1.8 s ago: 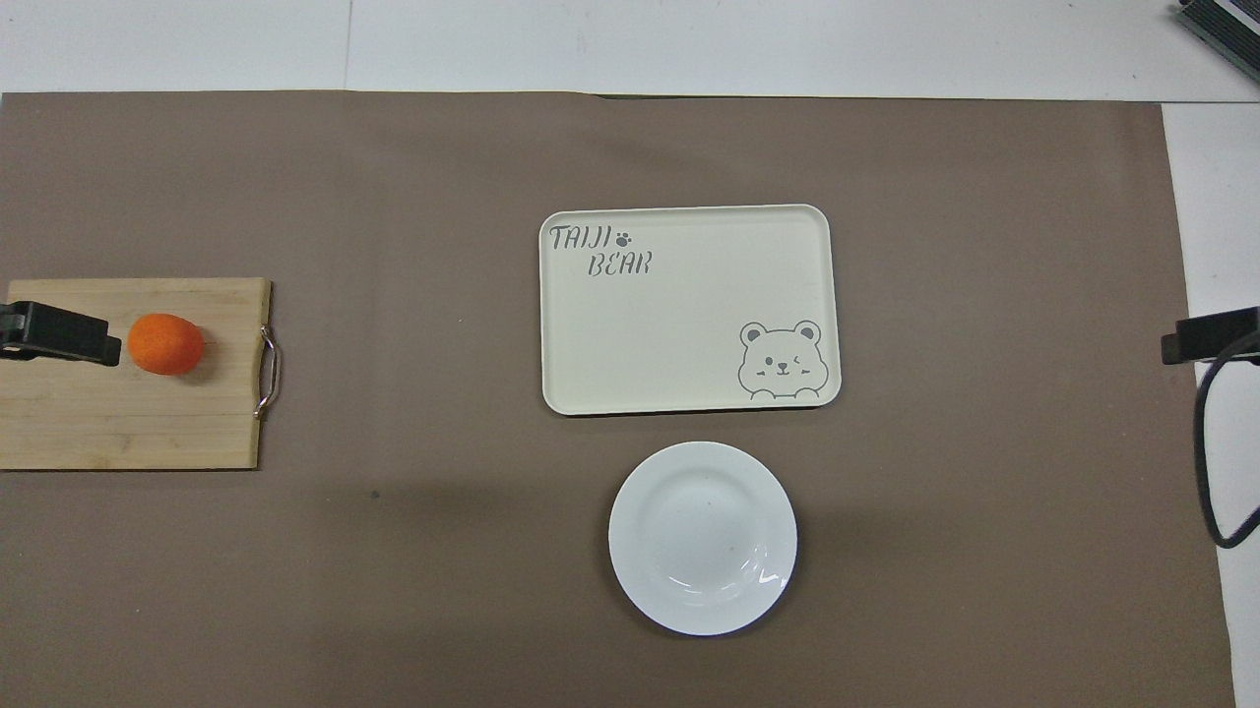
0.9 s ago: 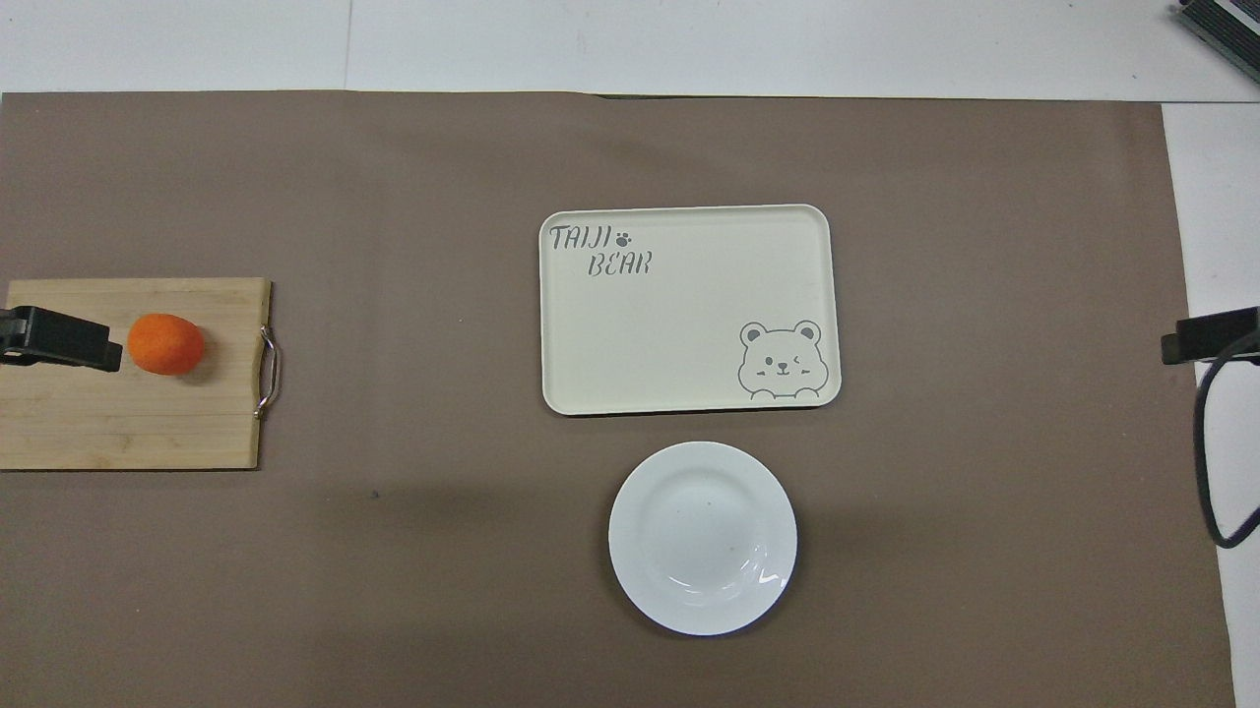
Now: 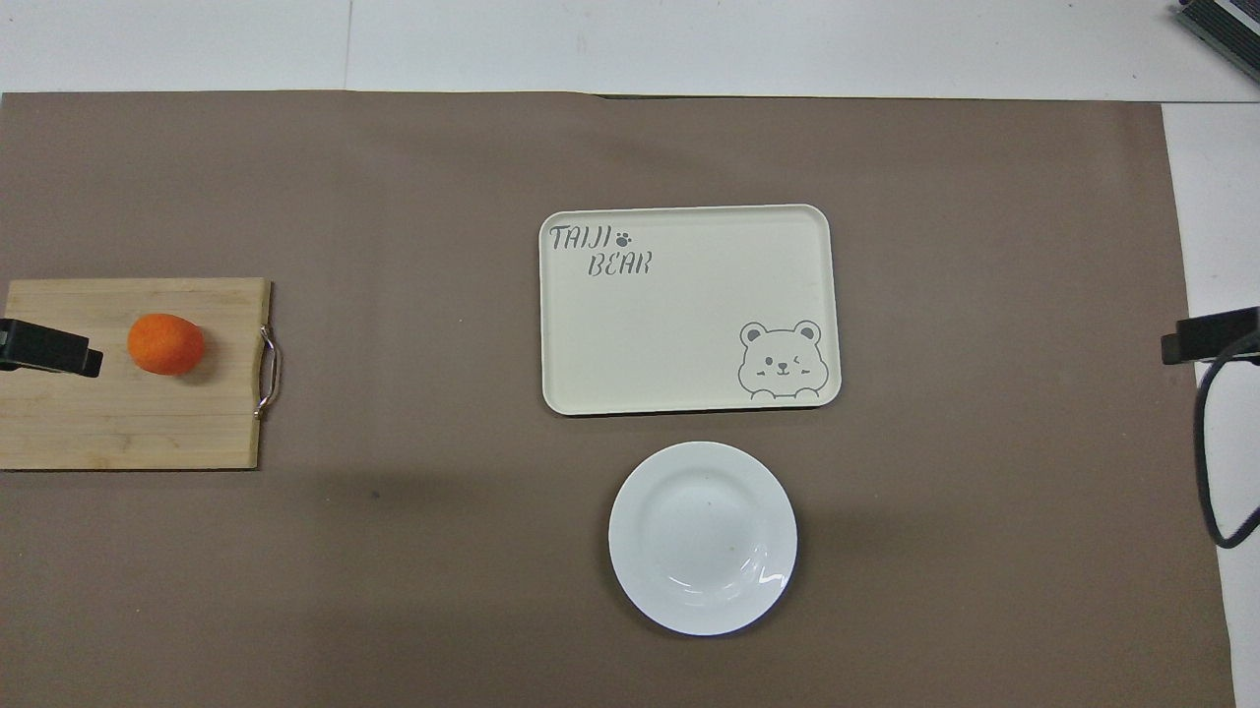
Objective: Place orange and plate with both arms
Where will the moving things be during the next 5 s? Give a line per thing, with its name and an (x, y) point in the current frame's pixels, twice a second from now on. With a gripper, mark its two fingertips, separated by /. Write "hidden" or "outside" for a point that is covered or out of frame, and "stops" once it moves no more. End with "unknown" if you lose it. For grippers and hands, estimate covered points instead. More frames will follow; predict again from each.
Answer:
orange: (165, 344) (165, 344) (165, 344) (165, 344) (165, 344) (145, 332) (119, 324) (77, 334) (75, 355) (185, 361) (346, 413)
robot's left gripper: (87, 363)/outside (83, 352)/outside (137, 335)/(55, 323) (175, 329)/(100, 316) (205, 340)/(135, 329) (194, 337)/(139, 329) (166, 317)/(103, 314) (142, 321)/(68, 323) (112, 345)/(27, 350) (280, 354)/(196, 360) (451, 419)/(372, 413)

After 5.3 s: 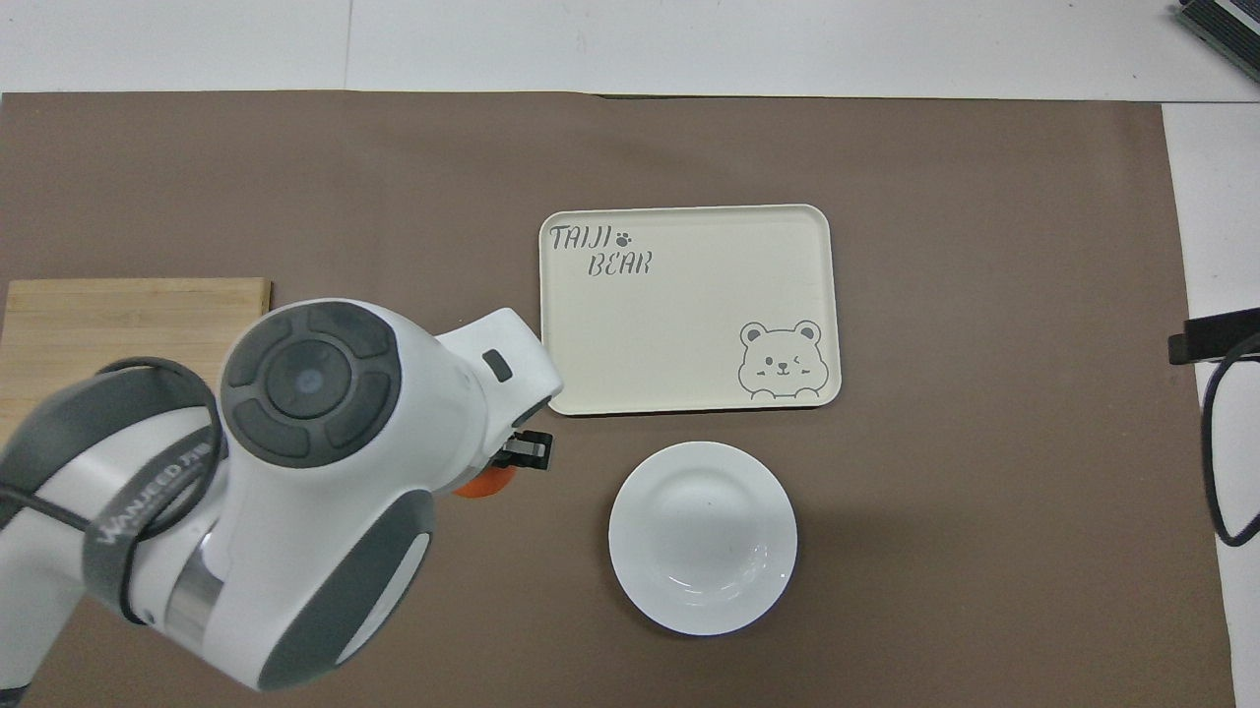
orange: (475, 460) hidden hidden hidden (699, 537) stops
robot's left gripper: (517, 445)/(444, 433) (634, 479)/(574, 461) (716, 502)/(659, 490) (734, 526)/(665, 516) (675, 449)/(599, 453) (510, 325)/(436, 339) (372, 288)/(294, 294) (272, 286)/(183, 288) (180, 312)/(81, 312) (133, 334)/(23, 334) (133, 335)/(23, 335)
robot's right gripper: outside/(1182, 349) outside/(1185, 349) outside/(1178, 355) outside/(1177, 377) (1185, 412)/(1104, 403) (1020, 451)/(971, 442) (933, 472)/(898, 462) (878, 519)/(848, 508) (848, 541)/(820, 531) (808, 547)/(779, 538) (796, 552)/(768, 541)

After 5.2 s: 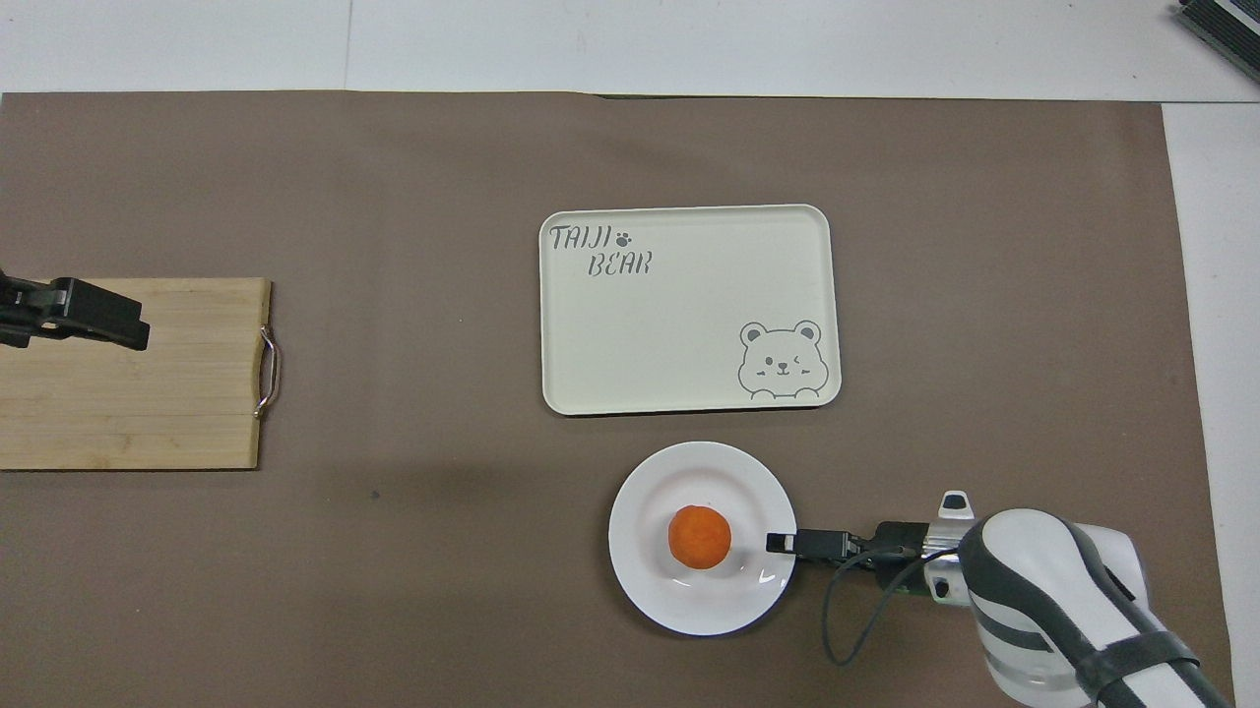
orange: (699, 537) (699, 537) (693, 525) (688, 504) (690, 428) (696, 328) (683, 290) (681, 290) (684, 299) stops
white plate: (703, 537) (703, 537) (697, 531) (696, 506) (696, 432) (704, 330) (694, 297) (690, 300) stops
robot's right gripper: (795, 550)/(768, 540) (777, 544)/(772, 543) (773, 540)/(772, 539) (772, 509)/(771, 509) (773, 424)/(772, 423) (780, 346)/(779, 345) (769, 317)/(767, 316) (762, 325)/(761, 323) (770, 334)/(754, 319) (813, 328)/(783, 311) (883, 309)/(833, 298)

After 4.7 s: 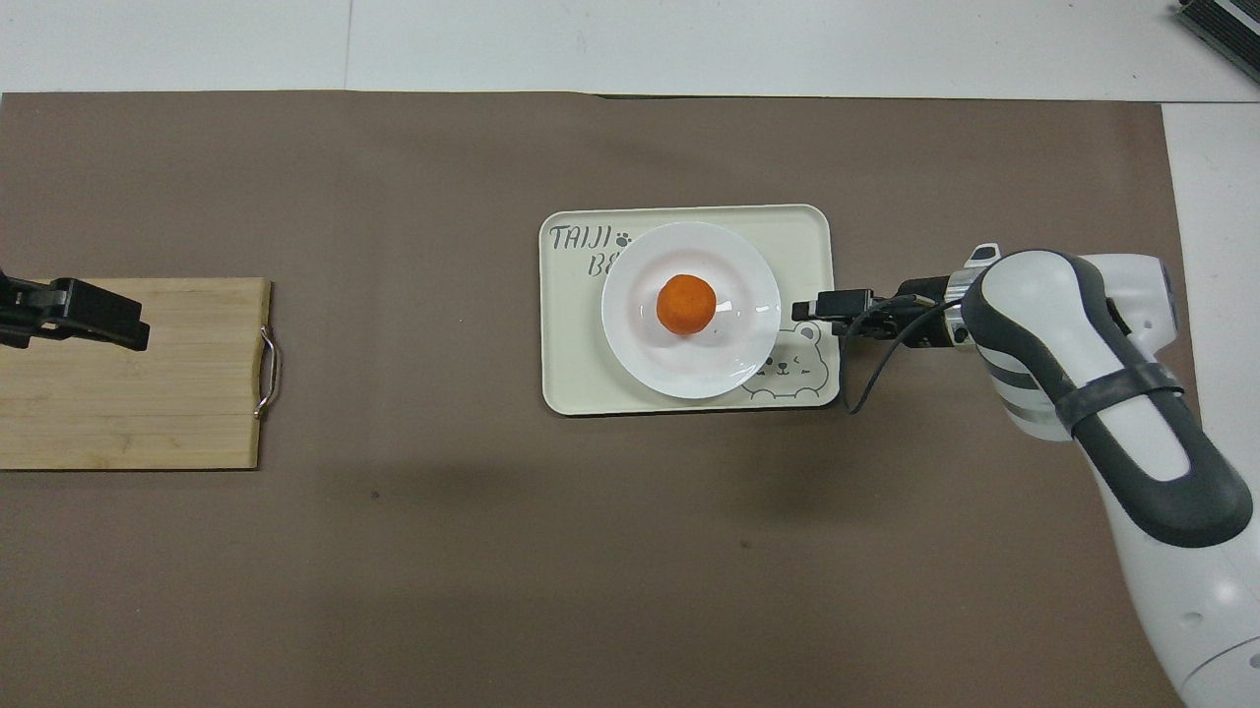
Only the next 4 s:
robot's right gripper: (830, 326)/(795, 312) (918, 308)/(861, 301) (1013, 315)/(937, 318) (1112, 344)/(1023, 346) (1210, 364)/(1103, 363) (1239, 385)/(1131, 383) (1255, 373)/(1145, 371) outside/(1157, 369) outside/(1157, 369)

